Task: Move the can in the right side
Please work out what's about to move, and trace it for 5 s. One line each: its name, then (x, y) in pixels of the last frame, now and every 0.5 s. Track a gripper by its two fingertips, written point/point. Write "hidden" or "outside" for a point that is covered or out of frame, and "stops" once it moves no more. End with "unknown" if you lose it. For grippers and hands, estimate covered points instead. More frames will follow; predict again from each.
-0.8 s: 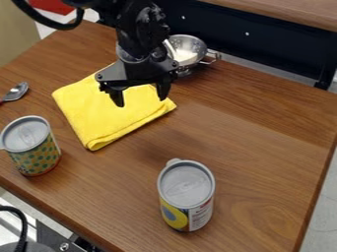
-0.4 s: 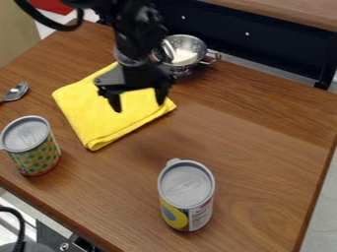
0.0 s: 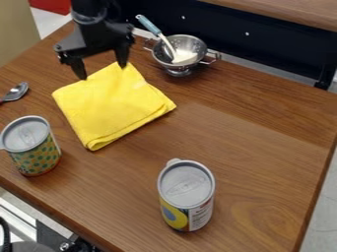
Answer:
green and orange patterned can: (31, 146) (31, 146) (31, 146) (31, 146) (31, 147) (36, 150) (56, 156) (83, 161) (105, 165) (126, 170) (133, 170)
black robot gripper: (83, 79)/(123, 67) (57, 93)/(91, 80) (31, 108)/(59, 92) (5, 122)/(27, 104) (0, 138)/(27, 116) (3, 152)/(36, 126) (24, 160)/(54, 132) (50, 166)/(78, 137) (73, 171)/(99, 142) (94, 177)/(118, 147) (88, 146)/(111, 115)

